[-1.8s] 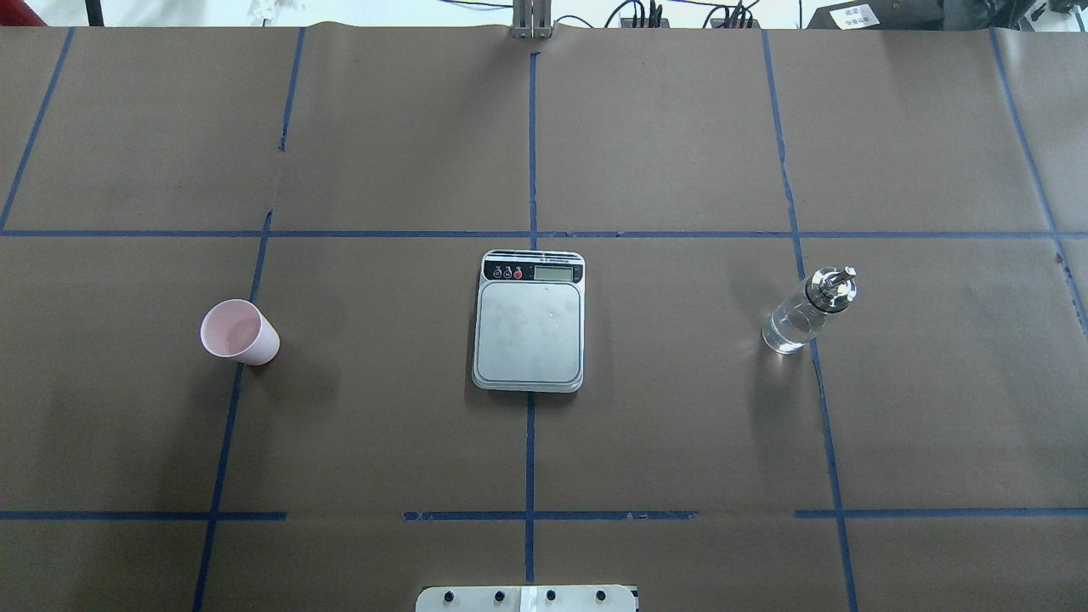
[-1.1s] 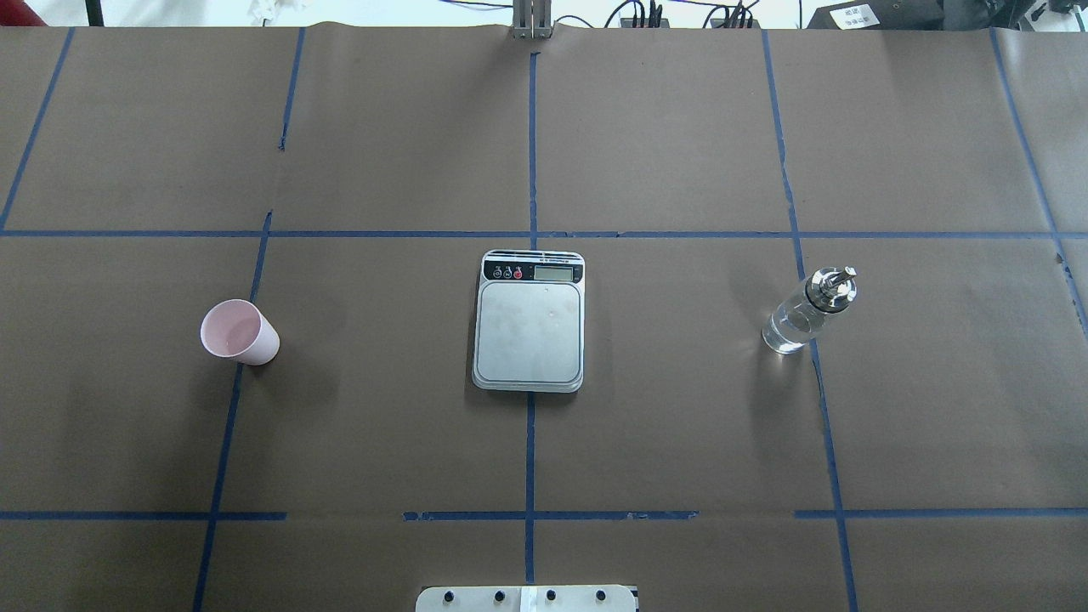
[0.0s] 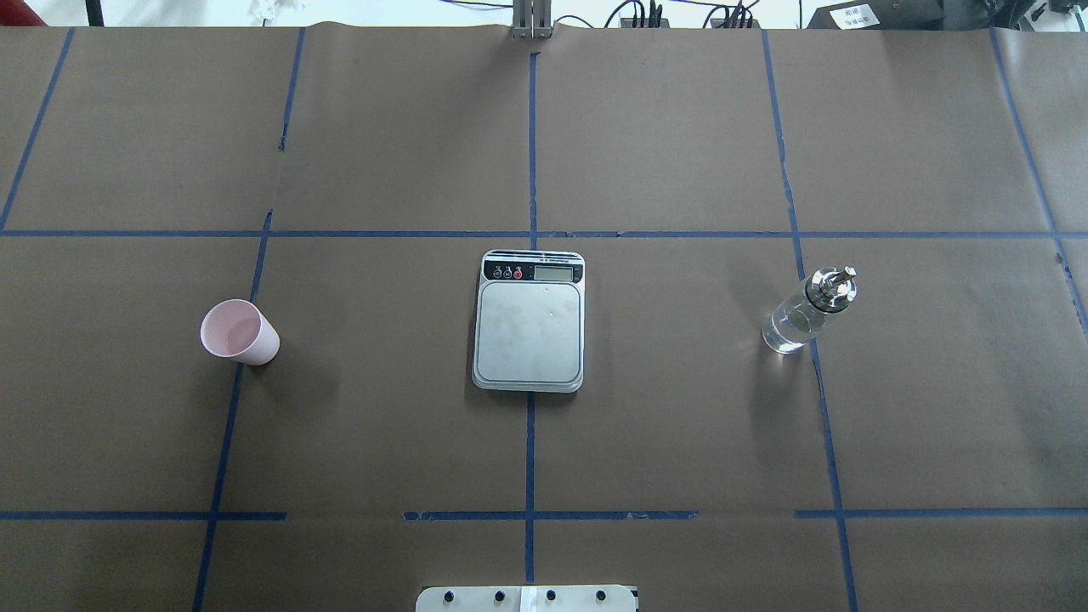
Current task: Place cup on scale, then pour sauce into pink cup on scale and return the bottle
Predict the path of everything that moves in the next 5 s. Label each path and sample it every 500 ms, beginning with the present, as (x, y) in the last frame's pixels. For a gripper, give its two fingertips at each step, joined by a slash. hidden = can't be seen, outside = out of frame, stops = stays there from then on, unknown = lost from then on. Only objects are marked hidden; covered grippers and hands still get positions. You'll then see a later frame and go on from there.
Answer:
pink cup: (240, 332) (240, 332) (240, 332) (240, 332) (242, 335) (257, 331) (346, 309) (473, 290) (514, 298) (528, 307) (525, 308)
left gripper: outside outside (181, 264)/(181, 274) (222, 318)/(222, 329) (222, 326)/(222, 335) (236, 323)/(236, 332) (337, 294)/(336, 304) (478, 266)/(476, 276) (524, 273)/(522, 283) (541, 282)/(539, 292) (533, 275)/(531, 289)

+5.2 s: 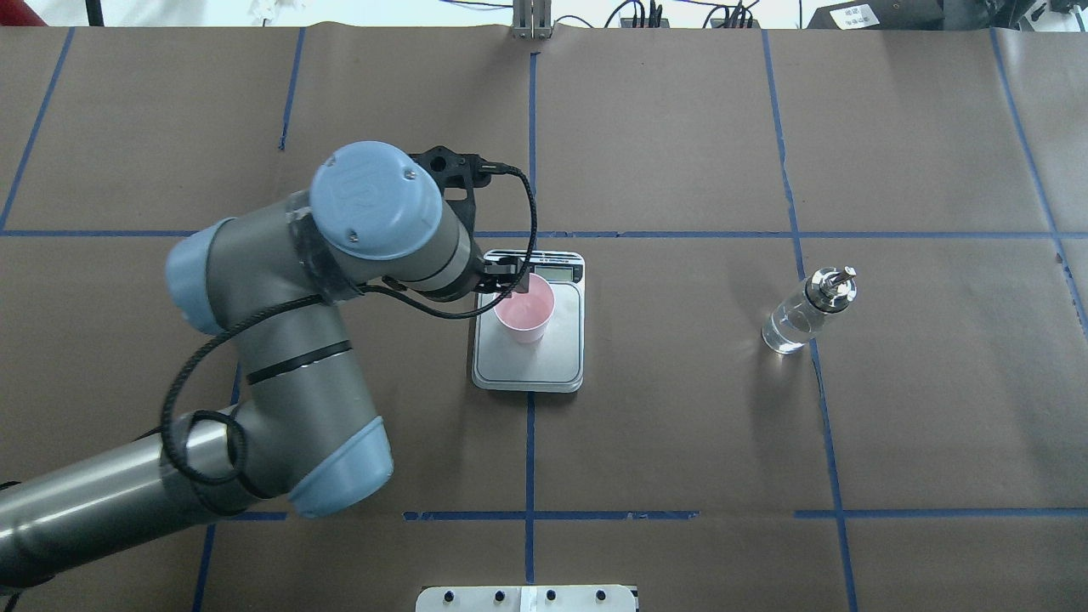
left gripper: (527, 269)/(525, 286) (290, 210)/(284, 224) outside outside outside outside outside outside outside outside outside
right gripper: outside outside (952, 207)/(954, 197) (858, 255)/(860, 245) (807, 337)/(810, 323) (789, 368)/(808, 357) (779, 365)/(815, 359) (773, 353)/(815, 346) (772, 338)/(815, 333) (770, 322)/(816, 319) (777, 308)/(815, 309)

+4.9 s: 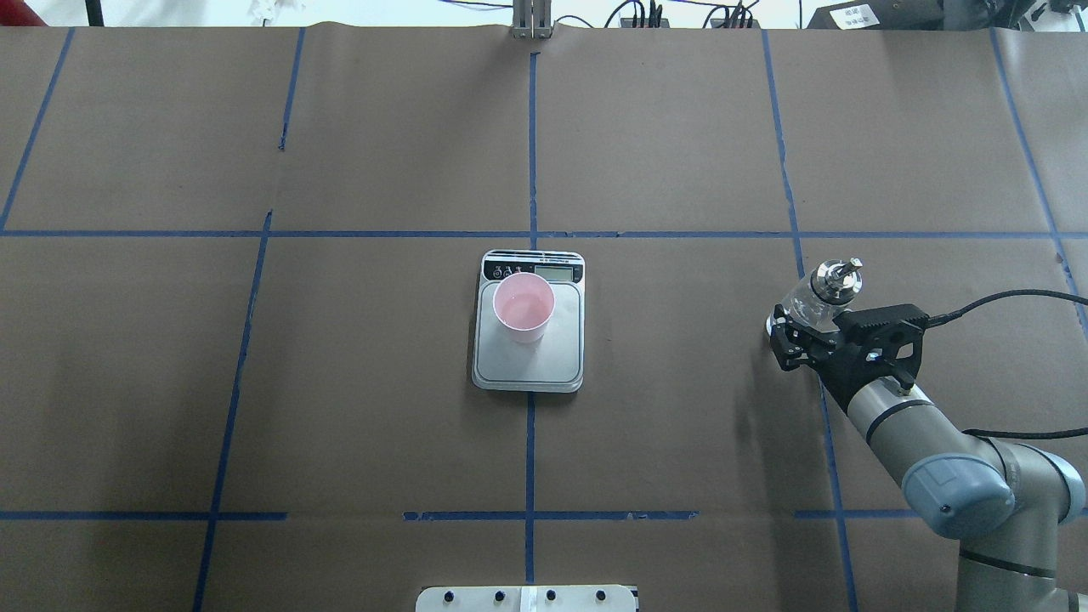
clear glass bottle with metal spout: (813, 304) (796, 270) (729, 240) (682, 224) (655, 229) (638, 235) (640, 237) (645, 235) stops
right gripper: (779, 311)/(816, 313) (760, 280)/(802, 276) (696, 255)/(741, 249) (668, 238)/(706, 223) (671, 232)/(691, 207) (656, 226)/(663, 208) stops

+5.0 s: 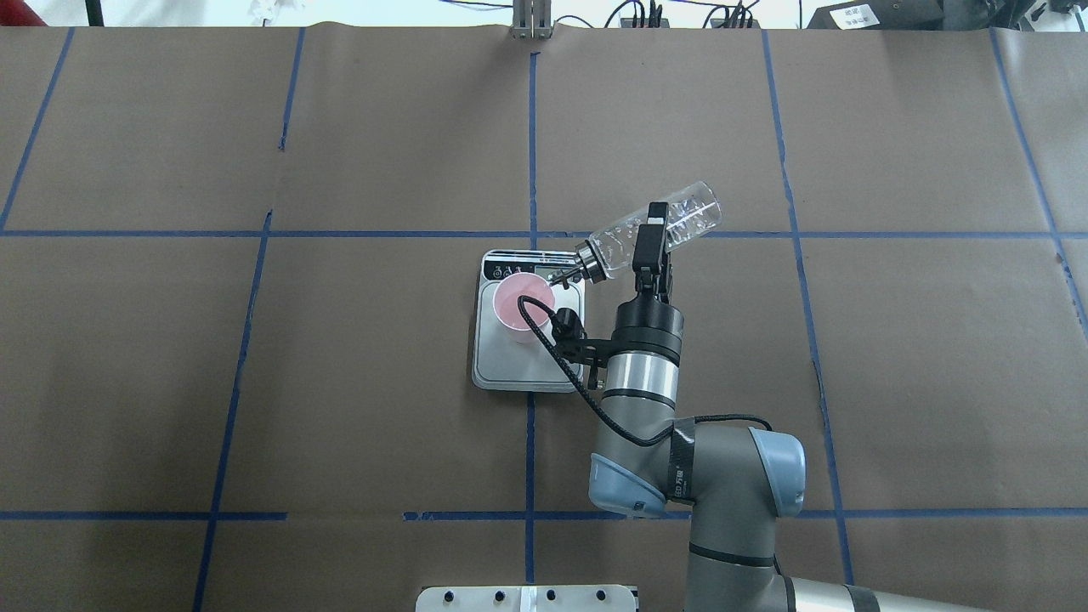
clear glass bottle with metal spout: (648, 233) (648, 233) (645, 232) (640, 233) (628, 236) (615, 234) (630, 228) (695, 236) (779, 251) (807, 264) (809, 264)
right gripper: (653, 224)/(660, 204) (651, 224)/(658, 204) (651, 222)/(658, 202) (652, 221)/(656, 201) (661, 227)/(653, 208) (609, 241)/(645, 212) (595, 233)/(662, 226) (655, 241)/(721, 242) (744, 260)/(797, 258) (774, 271)/(819, 271) (775, 275)/(819, 273)

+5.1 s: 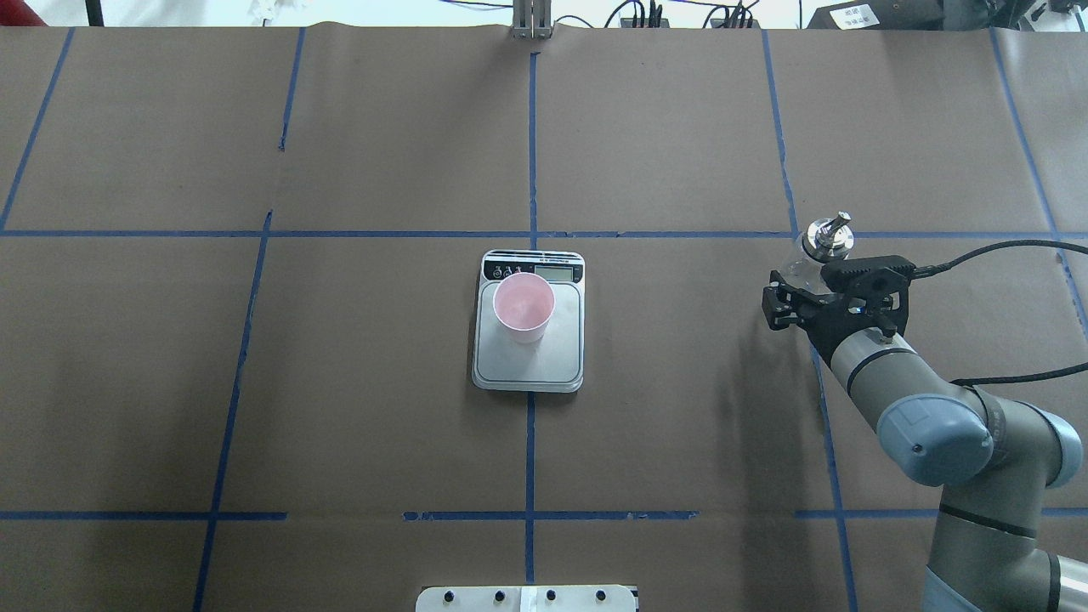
right gripper: (775, 275)/(819, 274) (775, 276)/(819, 274) (776, 277)/(820, 276) (777, 278)/(821, 278) (779, 280)/(822, 280) (780, 280)/(823, 280) (773, 282)/(827, 280) (772, 283)/(827, 281) (770, 291)/(824, 289) (772, 311)/(823, 306) (800, 337)/(841, 339)

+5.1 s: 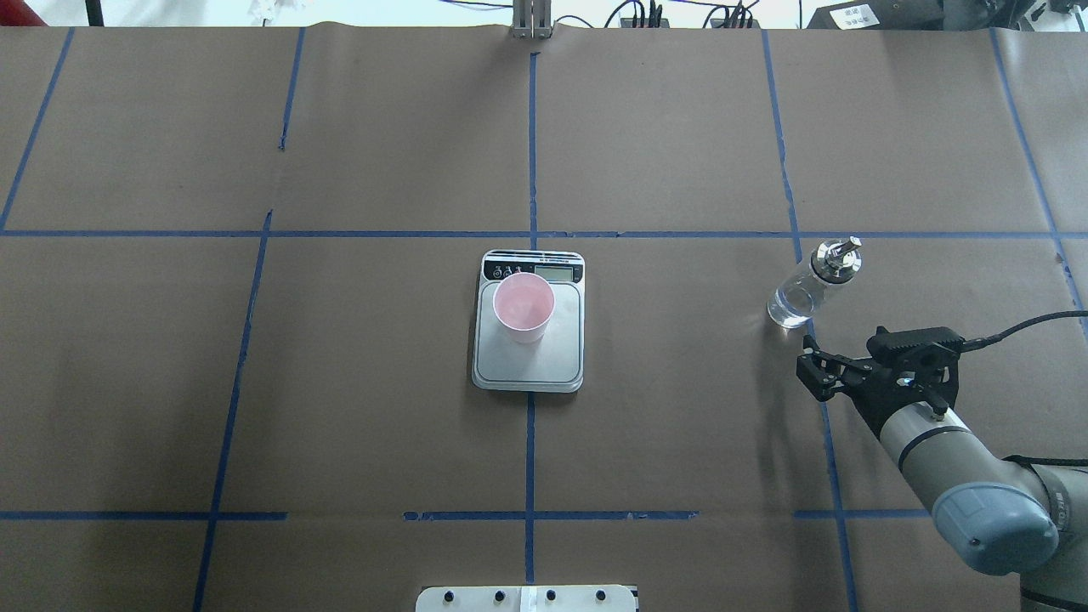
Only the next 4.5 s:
right gripper: (806, 342)/(845, 345) (830, 342)/(861, 349) (881, 313)/(896, 308) outside outside outside outside outside outside outside

